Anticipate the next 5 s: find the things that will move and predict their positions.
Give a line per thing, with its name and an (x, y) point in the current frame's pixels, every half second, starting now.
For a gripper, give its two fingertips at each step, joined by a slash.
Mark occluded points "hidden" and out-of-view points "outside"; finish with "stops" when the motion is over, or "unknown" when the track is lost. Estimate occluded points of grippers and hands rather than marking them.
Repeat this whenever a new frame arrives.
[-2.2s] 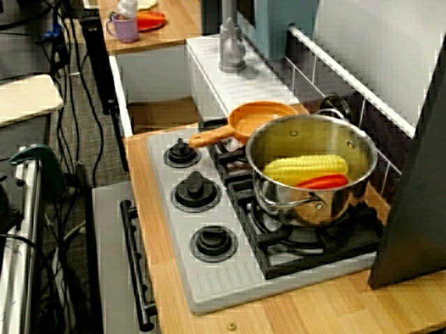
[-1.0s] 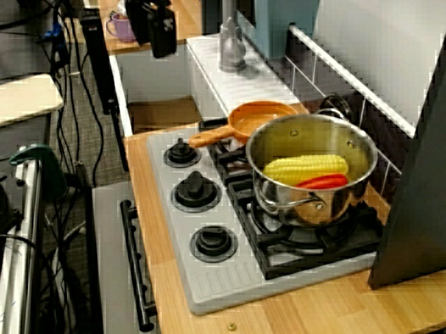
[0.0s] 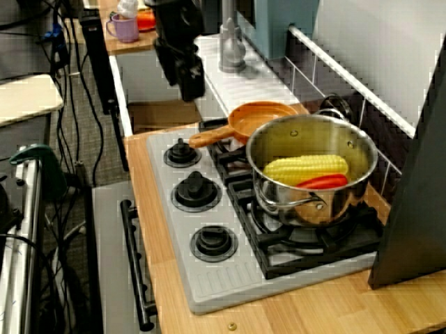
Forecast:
orange frying pan: (252, 125) (252, 125) (252, 125) (252, 125) (252, 125) (251, 125) (251, 125) (239, 109) (225, 88) (210, 61) (208, 47)
black robot gripper: (194, 99)/(175, 83) (209, 115)/(189, 98) (208, 127)/(188, 110) (207, 140)/(187, 122) (209, 147)/(189, 128) (211, 148)/(194, 132) (213, 147)/(202, 136) (203, 130)/(192, 119) (189, 108)/(178, 97) (171, 81)/(159, 71) (166, 69)/(154, 58)

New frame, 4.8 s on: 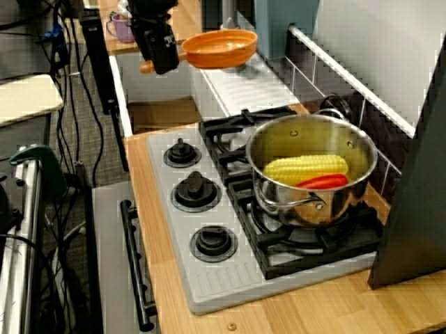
orange frying pan: (208, 52) (209, 40) (213, 23) (219, 14) (228, 16) (231, 19) (233, 22) (237, 27) (239, 31) stops
black robot gripper: (167, 72)/(155, 62) (165, 64)/(153, 53) (169, 52)/(157, 41) (177, 44)/(164, 33) (183, 47)/(171, 35) (184, 52)/(172, 40) (186, 56)/(174, 44) (190, 67)/(179, 56) (192, 73)/(180, 61) stops

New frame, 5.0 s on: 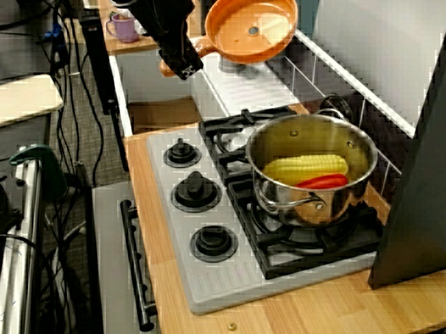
orange frying pan: (238, 35) (236, 31) (233, 18) (230, 5) (232, 14) (235, 27) (236, 44) (234, 65) (233, 86) (233, 105) (239, 113)
black robot gripper: (192, 76)/(180, 64) (190, 70)/(179, 58) (187, 55)/(176, 43) (184, 39)/(173, 27) (187, 48)/(176, 36) (191, 63)/(180, 51) (194, 79)/(183, 68) (193, 98)/(183, 86) (193, 117)/(183, 105) (194, 133)/(185, 121) (201, 141)/(191, 129)

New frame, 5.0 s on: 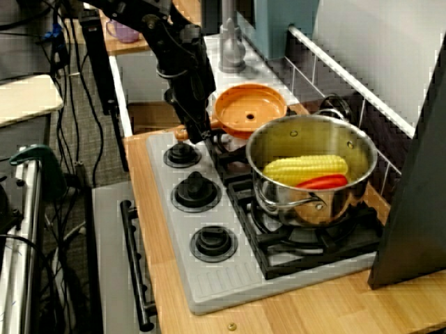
orange frying pan: (239, 113) (238, 121) stops
black robot gripper: (201, 141)/(191, 129) (203, 142)/(186, 121) (197, 113)/(177, 94) (194, 99)/(175, 80) (205, 98)/(184, 79) (235, 118)/(210, 97) (288, 133)/(259, 109) (322, 134)/(292, 111) (323, 145)/(295, 120) (320, 167)/(292, 140) (316, 176)/(289, 149)

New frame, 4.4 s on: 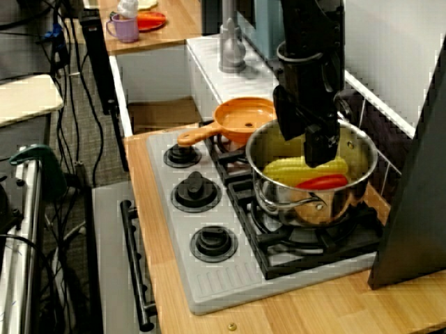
black robot gripper: (321, 165)/(293, 138) (317, 174)/(290, 147) (314, 183)/(287, 156) (312, 189)/(285, 162) (313, 186)/(286, 160) (313, 187)/(288, 161) (311, 185)/(285, 159) (306, 187)/(280, 165) (302, 183)/(281, 165) (295, 173)/(283, 165) (275, 149)/(269, 144)

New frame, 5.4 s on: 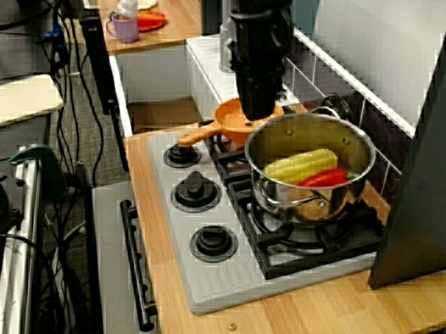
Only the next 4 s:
black robot gripper: (259, 118)/(252, 113) (252, 112)/(237, 104) (238, 104)/(215, 86) (225, 88)/(202, 72) (220, 85)/(197, 69) (248, 112)/(225, 92) (277, 137)/(252, 115) (306, 163)/(279, 138) (323, 178)/(295, 152)

